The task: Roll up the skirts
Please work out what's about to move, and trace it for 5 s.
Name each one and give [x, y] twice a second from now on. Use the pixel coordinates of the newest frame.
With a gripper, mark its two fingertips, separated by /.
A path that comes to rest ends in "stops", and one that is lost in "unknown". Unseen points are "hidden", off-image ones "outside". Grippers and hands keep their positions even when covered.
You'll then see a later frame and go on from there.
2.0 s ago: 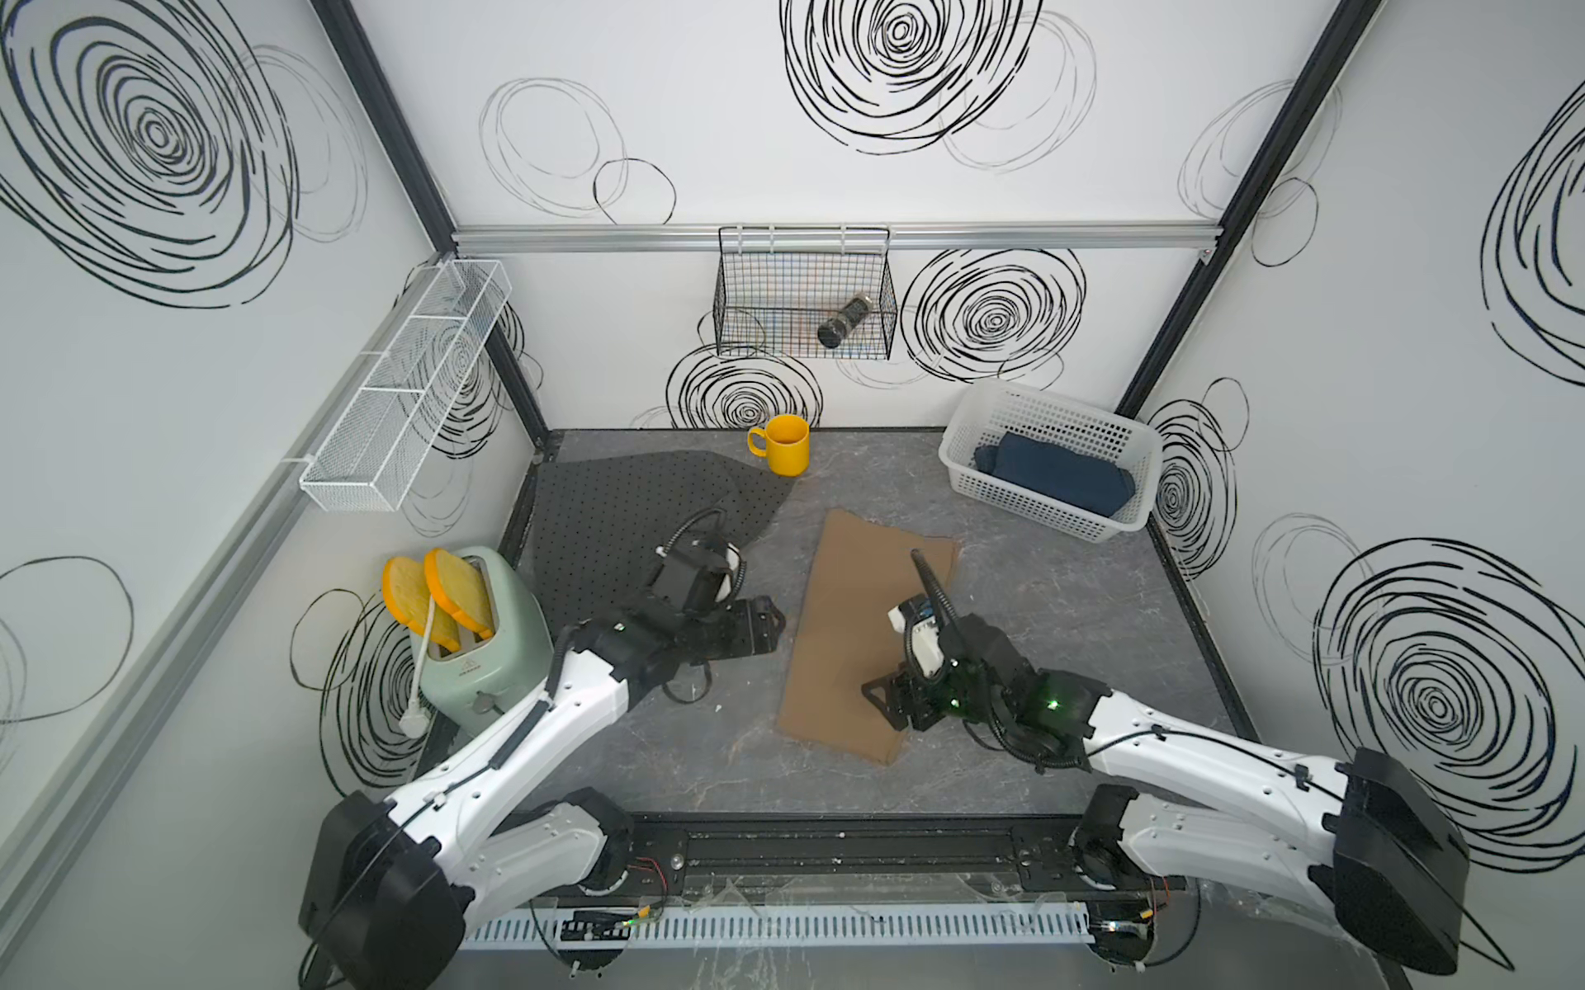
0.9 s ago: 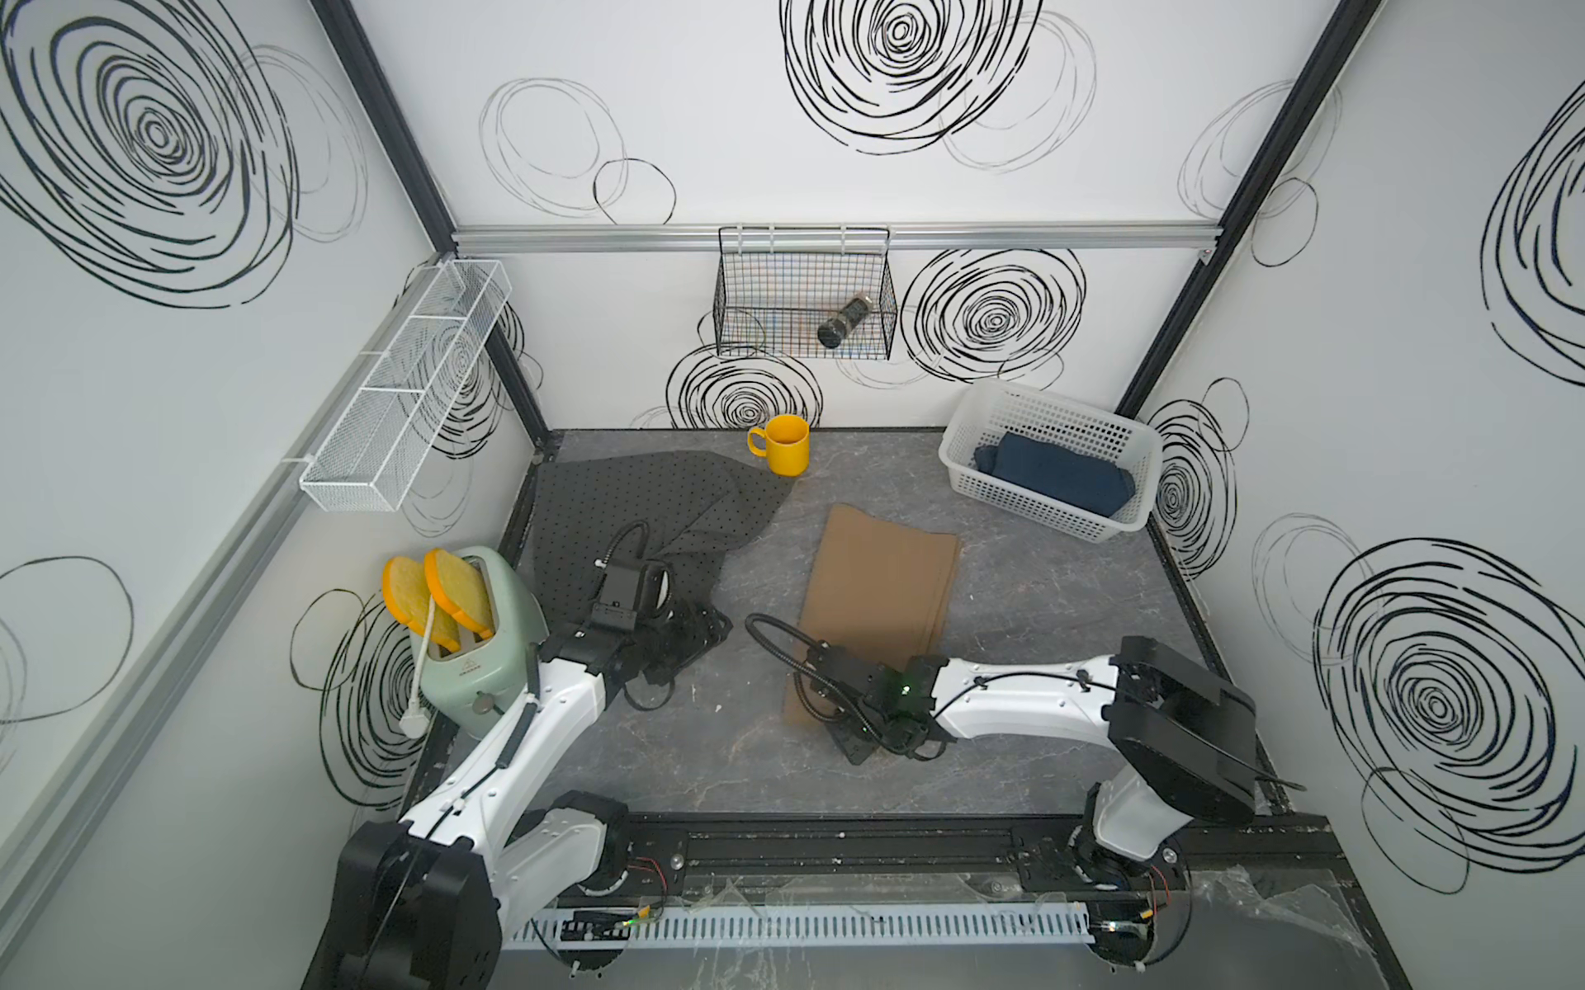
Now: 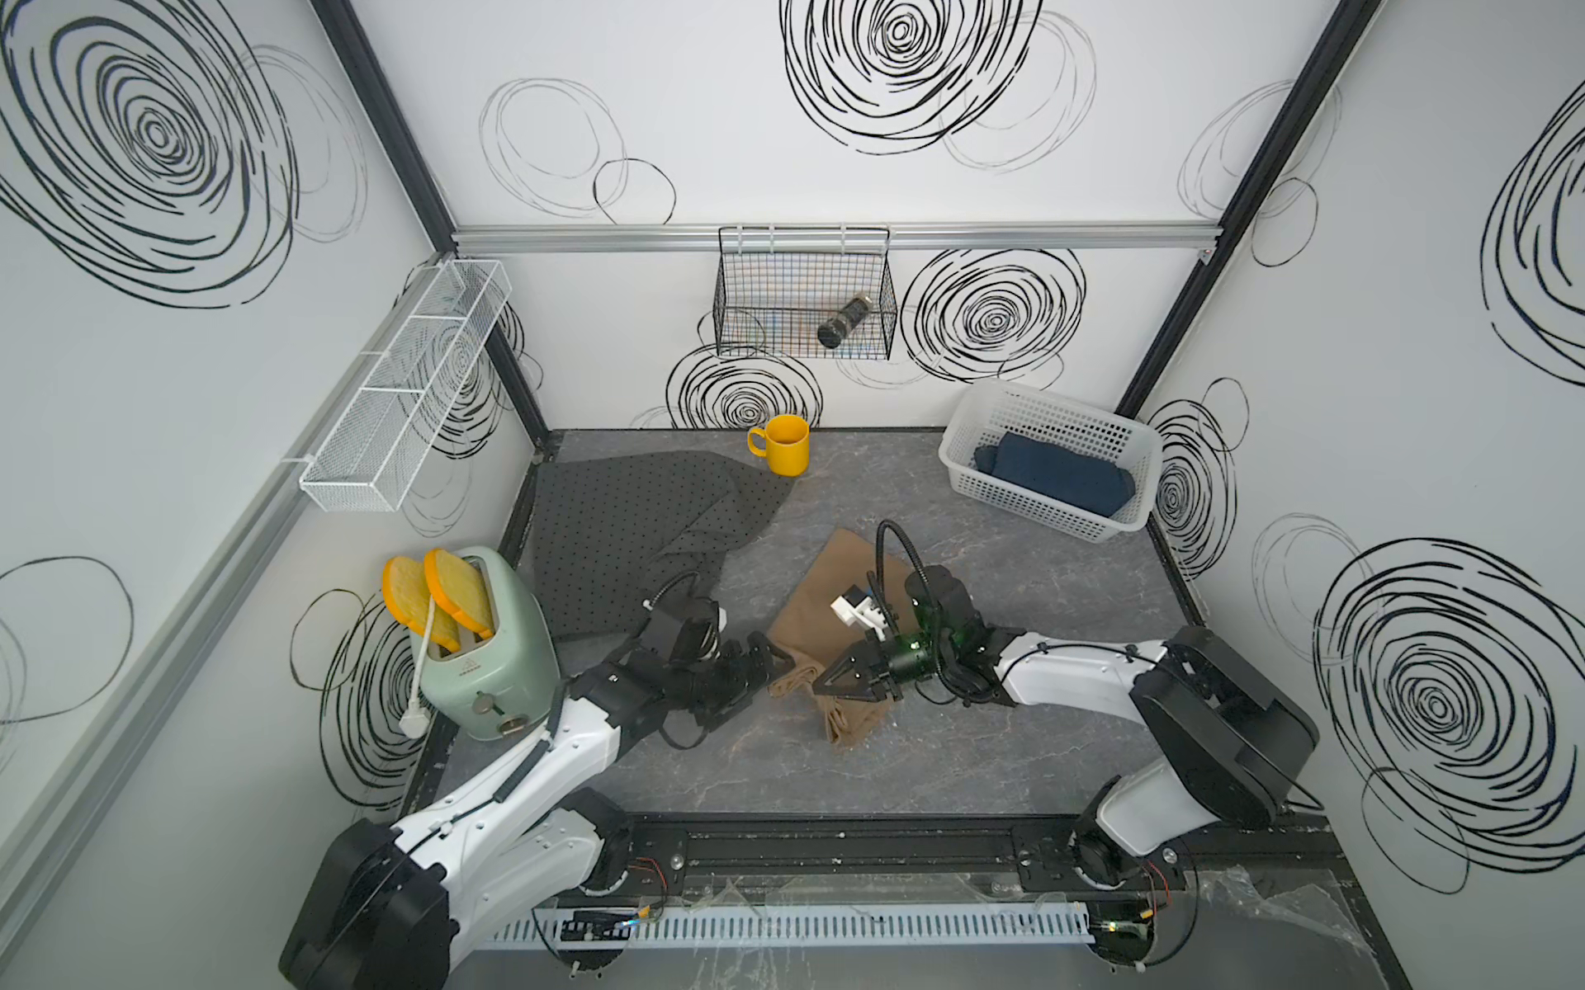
brown skirt: [847, 629] [852, 625] [854, 621] [854, 620] [854, 618] [854, 616] [856, 616] [863, 604] [861, 590] [858, 576] [854, 564]
left gripper: [778, 678]/[790, 658] [794, 652]/[803, 633] [815, 656]/[820, 631] [833, 669]/[835, 643] [851, 682]/[851, 656] [869, 695]/[867, 668] [886, 683]/[883, 658] [855, 641]/[867, 620] [840, 611]/[856, 590] [832, 587]/[850, 563] [820, 560]/[841, 538]
right gripper: [812, 683]/[825, 693] [827, 668]/[837, 678] [827, 653]/[840, 663] [836, 653]/[849, 664] [845, 653]/[858, 665] [854, 653]/[867, 666] [863, 651]/[875, 666] [858, 645]/[871, 656] [853, 634]/[865, 644] [848, 623]/[861, 633] [845, 615]/[858, 625]

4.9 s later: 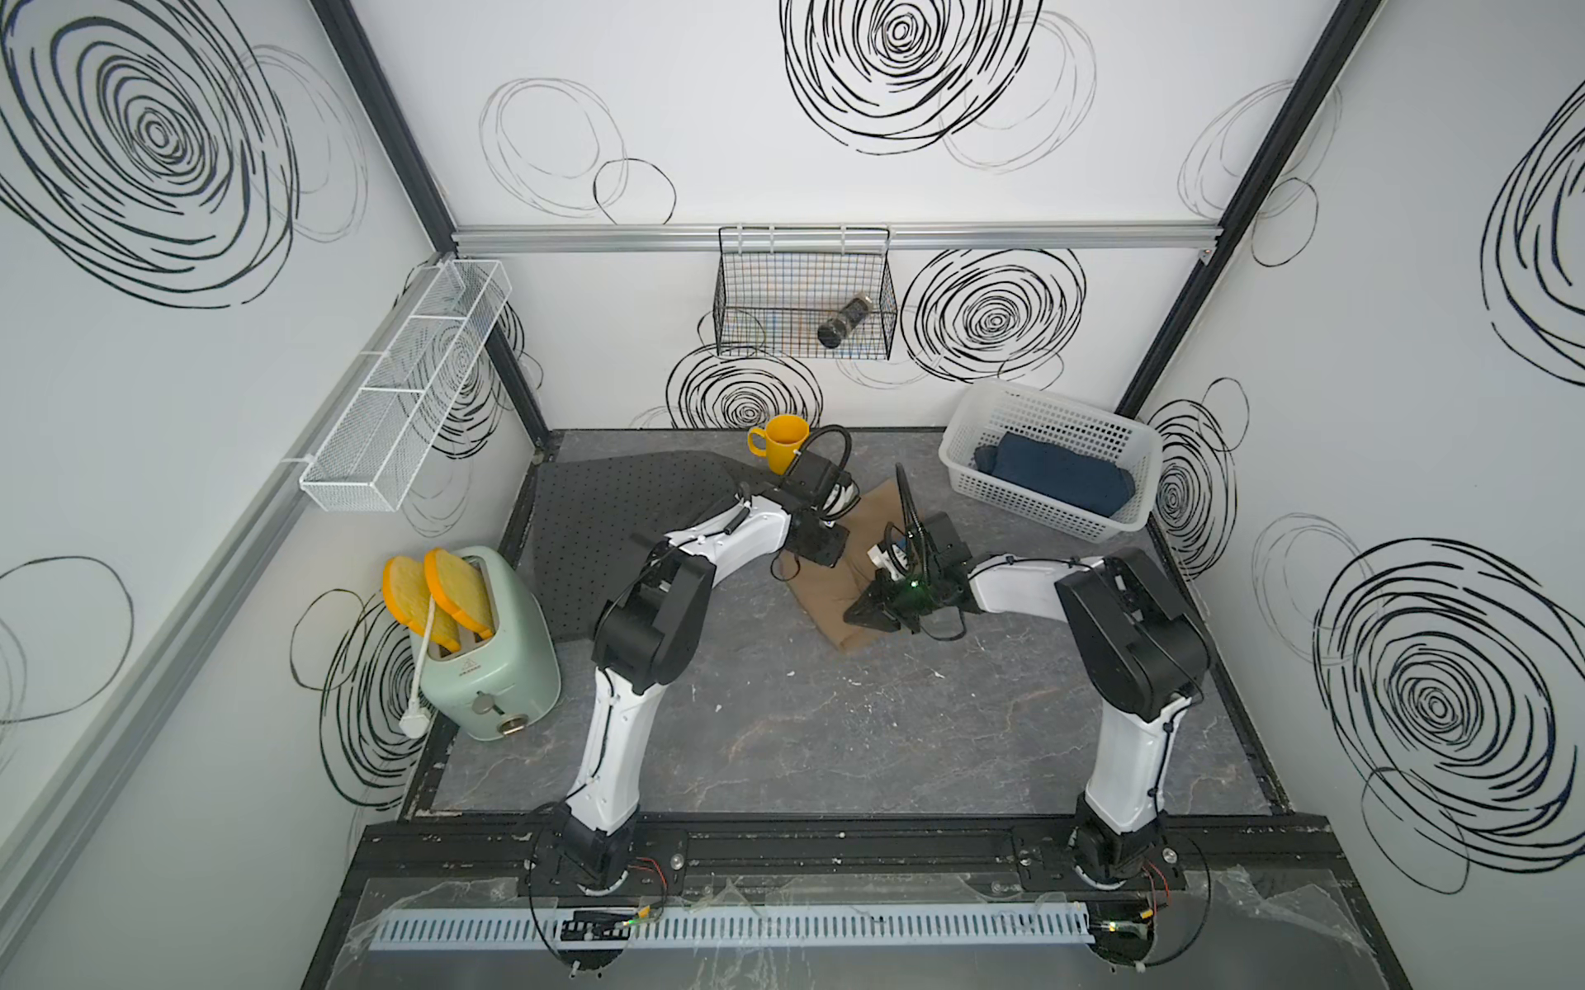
brown skirt: [854, 564] [851, 563] [849, 562] [849, 562] [844, 568] [828, 586] [795, 635] [805, 637] [813, 627] [820, 616] [827, 605]
left gripper: [825, 567]/[844, 542] [803, 531]/[827, 521] [774, 565]/[793, 552] [791, 605]/[807, 585] [797, 615]/[814, 595] [762, 627]/[781, 610] [723, 656]/[750, 641] [753, 638]/[781, 629] [766, 627]/[797, 618] [773, 619]/[808, 608] [803, 616]/[841, 607]
right gripper: [844, 614]/[857, 624] [848, 619]/[860, 629] [849, 621]/[862, 631] [849, 621]/[862, 631] [855, 621]/[868, 632] [848, 622]/[861, 634] [768, 626]/[783, 636] [769, 628]/[784, 638] [794, 618]/[808, 629] [825, 604]/[838, 616] [846, 623]/[860, 635]

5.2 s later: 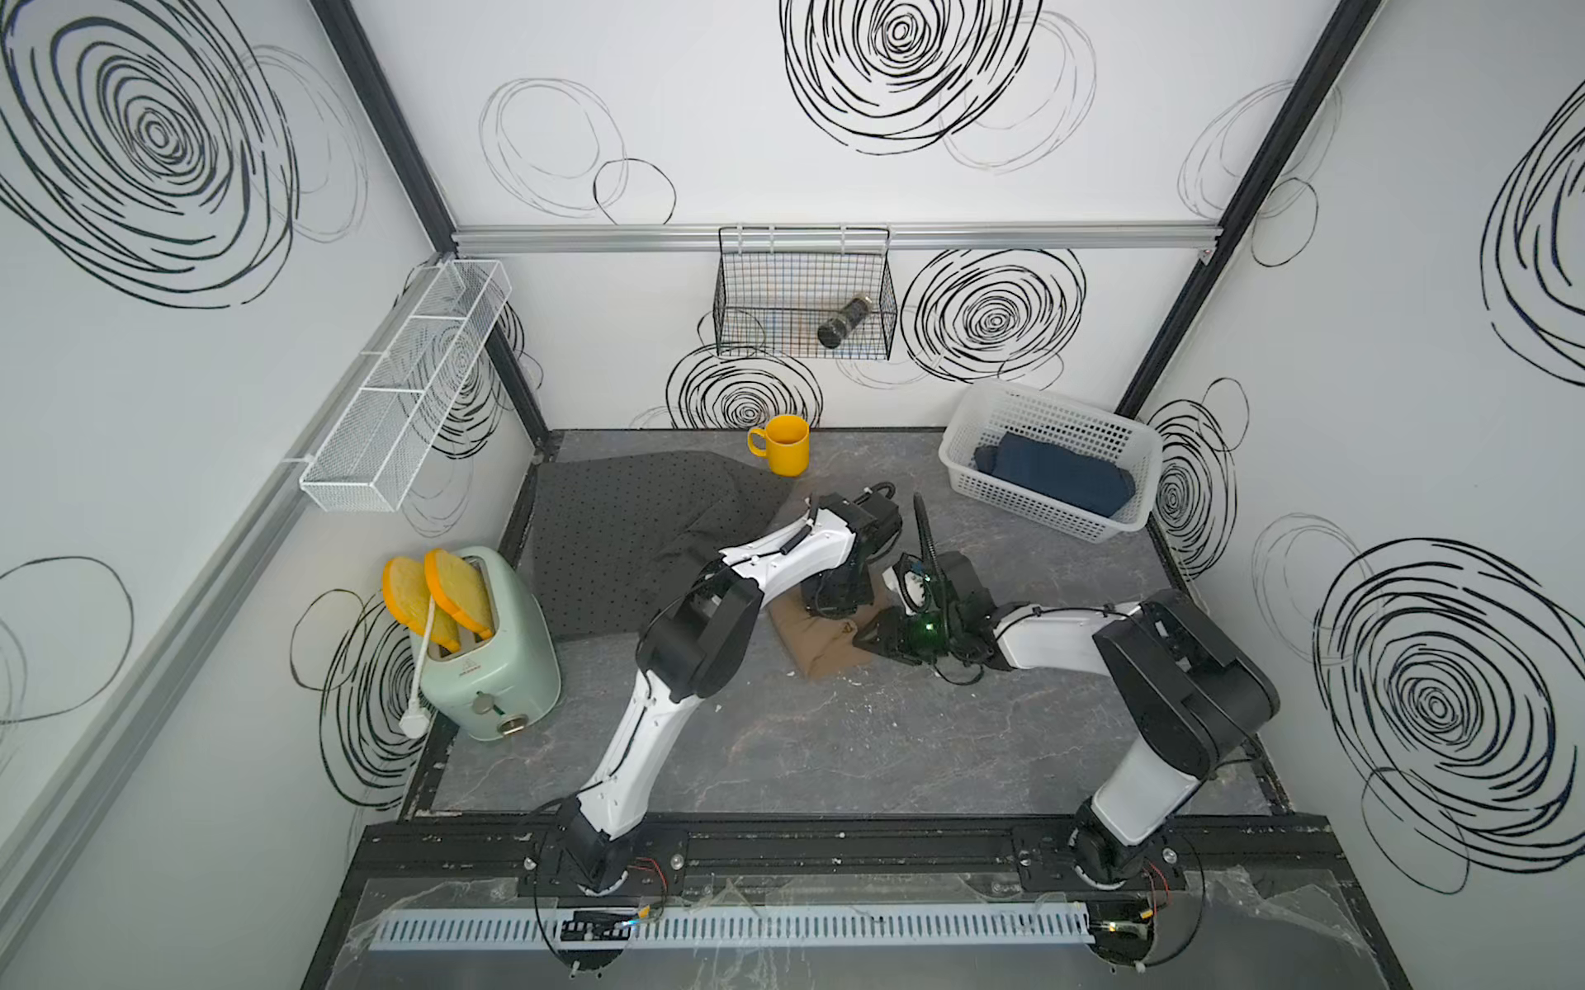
brown skirt: [830, 601] [835, 599] [833, 600] [831, 598] [830, 593] [836, 589] [846, 584] [849, 584] [858, 579] [867, 573] [856, 592]
left gripper: [822, 616]/[859, 609] [837, 606]/[879, 599] [823, 597]/[865, 588] [805, 566]/[846, 554] [789, 544]/[829, 531] [797, 565]/[838, 553] [820, 547]/[866, 532] [793, 535]/[834, 518] [794, 559]/[827, 544] [809, 584]/[837, 571] [806, 599]/[838, 590]
right gripper: [852, 639]/[867, 651] [857, 634]/[872, 646] [848, 618]/[862, 632] [845, 619]/[859, 634] [849, 634]/[862, 648] [855, 633]/[868, 646] [873, 610]/[886, 625] [875, 577]/[888, 595] [889, 586]/[905, 604] [910, 597]/[929, 616] [889, 612]/[907, 631]

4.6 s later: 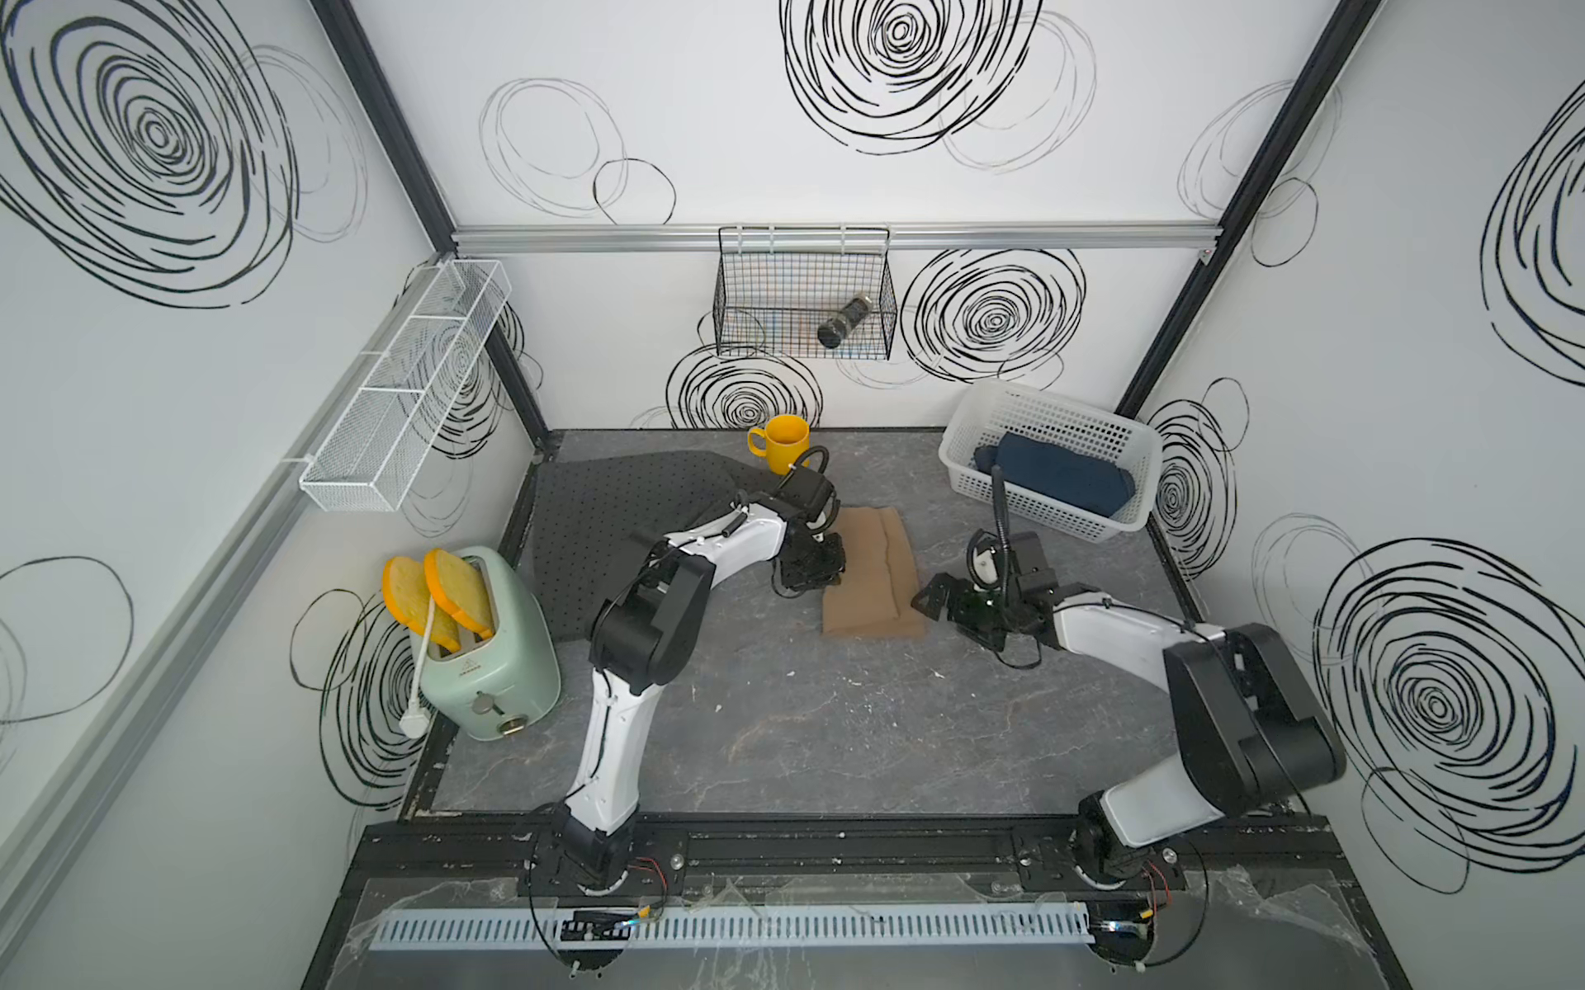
brown skirt: [869, 572] [853, 596] [841, 618] [845, 627] [855, 617] [854, 629] [850, 647] [849, 655] [847, 659] [856, 633] [941, 572]
left gripper: [812, 589]/[840, 577] [804, 601]/[838, 593] [797, 613]/[836, 608] [797, 621]/[833, 618] [799, 614]/[840, 603] [798, 637]/[832, 621] [796, 667]/[820, 646] [798, 683]/[820, 660] [801, 695]/[823, 671] [783, 660]/[807, 636] [763, 620]/[768, 591]
right gripper: [914, 599]/[934, 619] [882, 615]/[901, 634] [852, 630]/[868, 649] [825, 638]/[839, 665] [855, 649]/[880, 679] [868, 656]/[891, 698] [873, 662]/[889, 719] [868, 677]/[885, 728] [860, 694]/[879, 735] [870, 666]/[889, 697] [939, 563]/[959, 592]

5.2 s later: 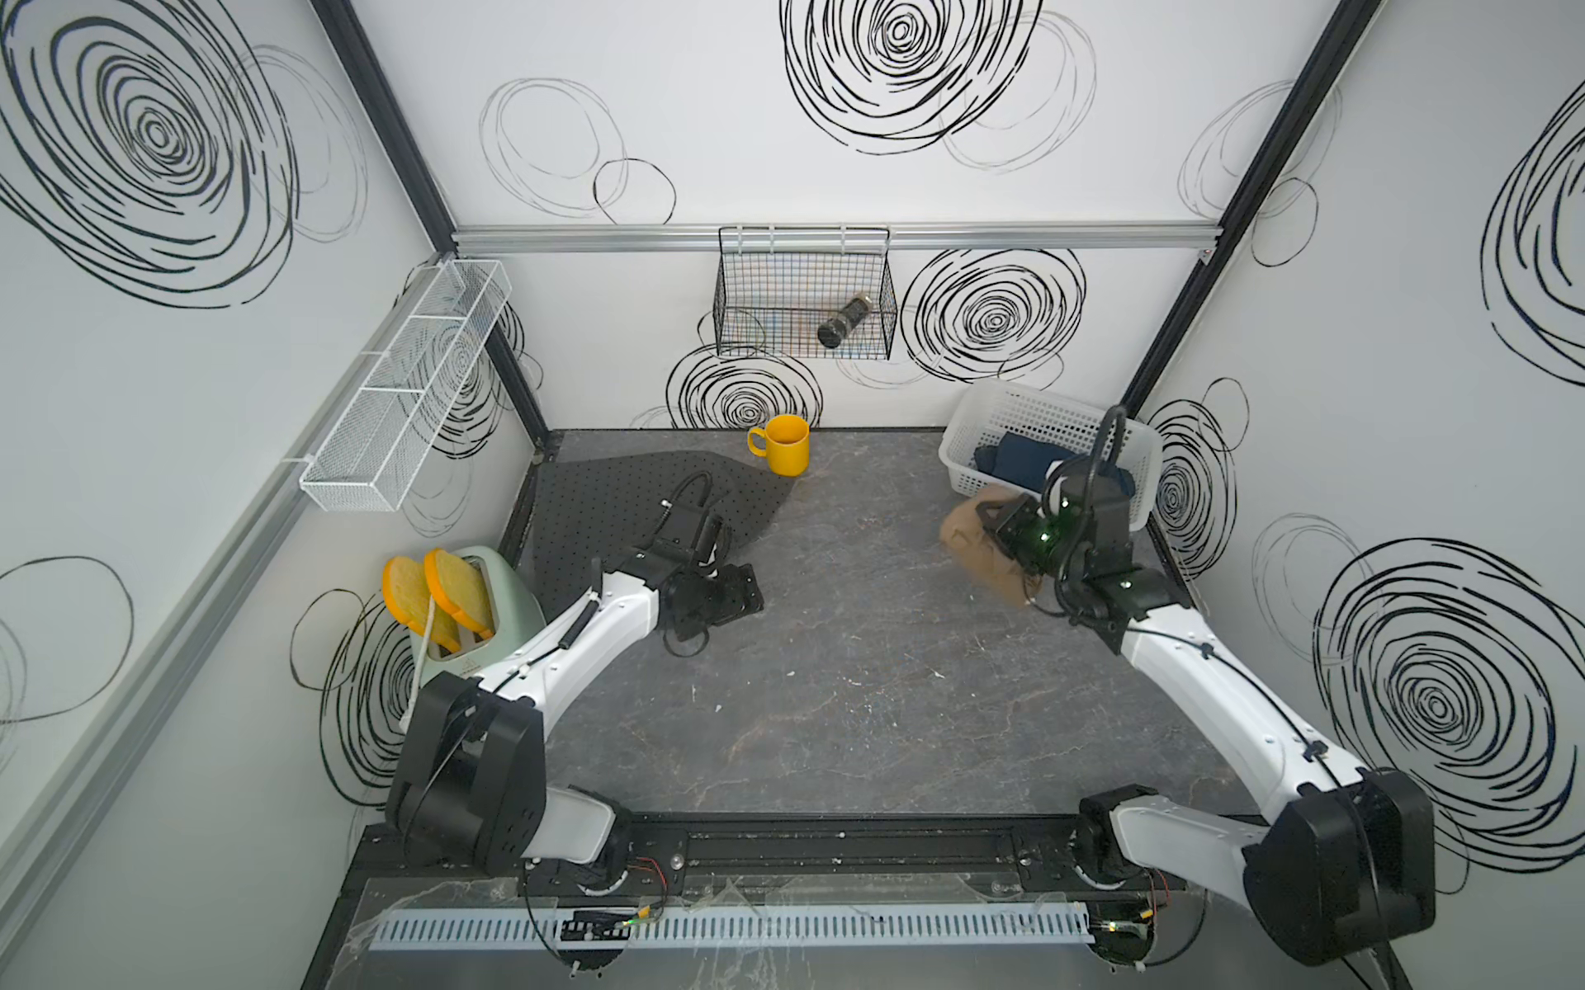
brown skirt: [993, 544] [1100, 408] [1135, 391] [1148, 400] [1160, 438] [1100, 450] [1054, 443] [1040, 437] [1021, 436] [1012, 439] [1008, 441]
white plastic basket: [1050, 460] [1050, 460] [1050, 460] [1050, 460] [1050, 460] [1044, 459] [1016, 454] stops
rolled navy skirt: [1055, 473] [1055, 473] [1055, 473] [1055, 473] [1055, 473] [1046, 472] [1015, 468] stops
left gripper: [758, 611]/[750, 579] [758, 626]/[753, 594] [767, 631]/[761, 599] [776, 637]/[769, 605] [781, 642]/[774, 610] [786, 650]/[779, 618] [789, 656]/[783, 623] [788, 656]/[783, 622] [785, 653]/[780, 618] stops
right gripper: [978, 510]/[1000, 540] [1100, 386]/[1114, 418] [1101, 372]/[1110, 404] [1086, 383]/[1092, 414] [1088, 423]/[1097, 450] [1020, 445]/[1033, 468] [973, 430]/[983, 459] [965, 391]/[965, 437] [943, 379]/[953, 431] [917, 372]/[945, 424] [899, 395]/[939, 444]

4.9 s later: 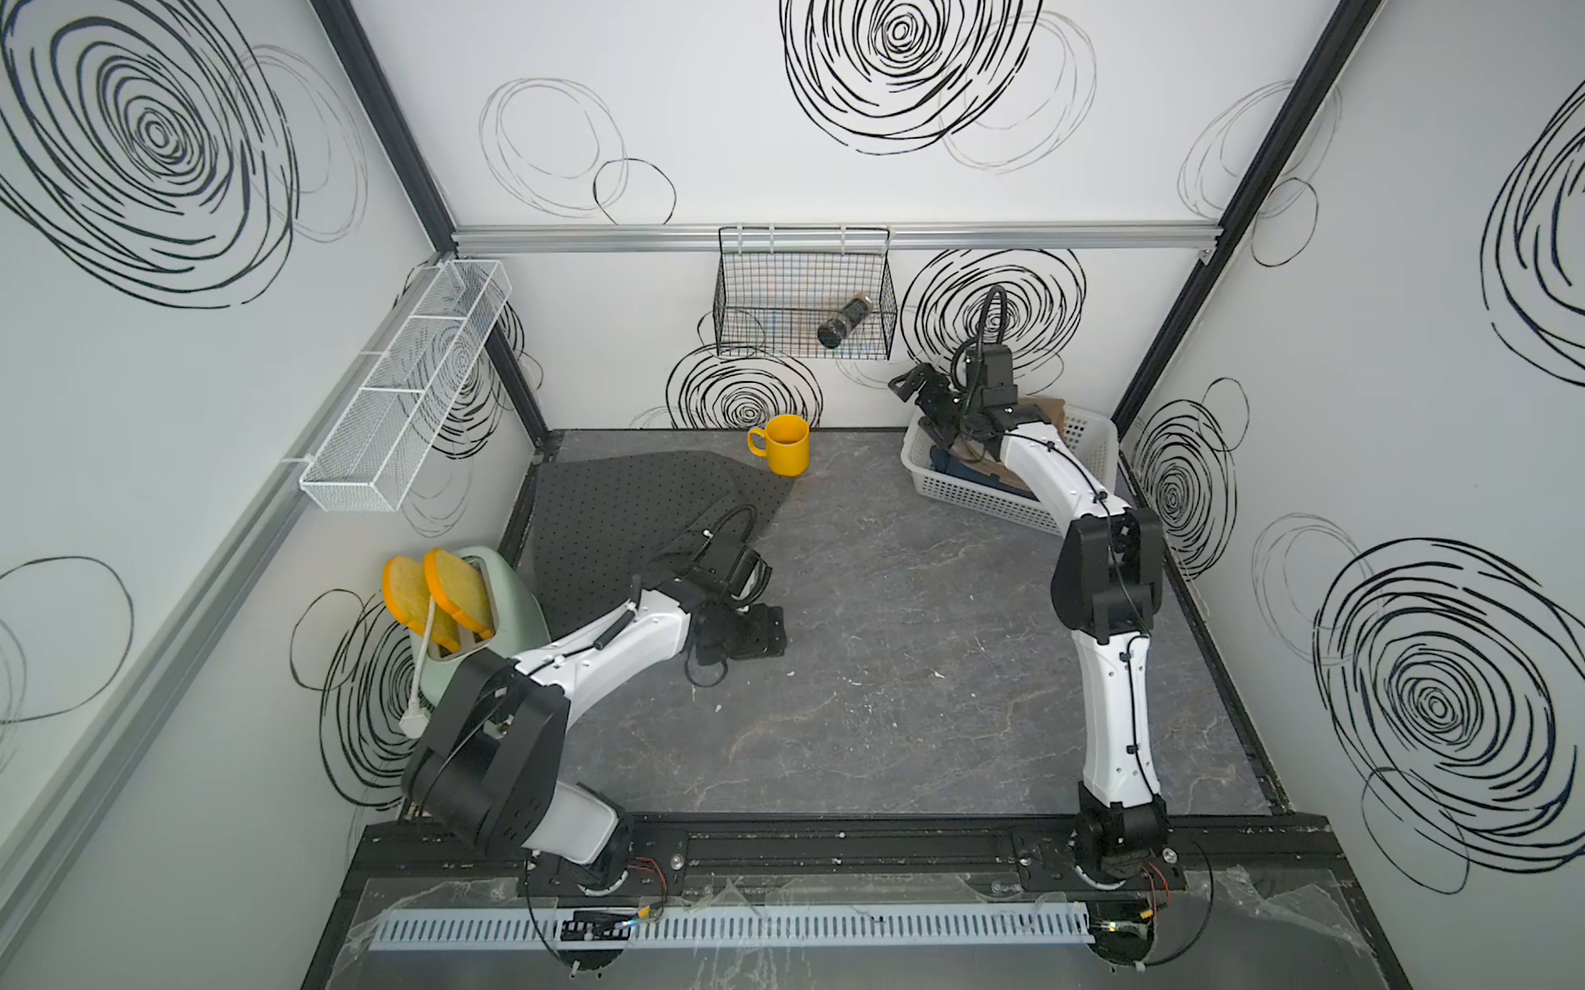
dark grey dotted skirt: [644, 532] [644, 532] [644, 532] [647, 532] [667, 544] [755, 606] [783, 616] [783, 616] [788, 608] [800, 586] [806, 623]
left gripper: [785, 651]/[780, 614] [758, 623]/[750, 589] [727, 598]/[722, 566] [684, 582]/[702, 551] [672, 578]/[708, 550] [788, 624]/[817, 604] [871, 639]/[895, 621] [782, 690]/[798, 671] [719, 697]/[732, 677] [698, 638]/[712, 618] [680, 656]/[690, 634]
right gripper: [892, 384]/[934, 436] [927, 441]/[958, 477] [952, 500]/[974, 524] [934, 562]/[954, 596] [920, 613]/[939, 655] [924, 624]/[944, 661] [910, 635]/[932, 655] [892, 619]/[910, 640] [889, 618]/[903, 639] [905, 641]/[920, 659] [905, 680]/[924, 701]

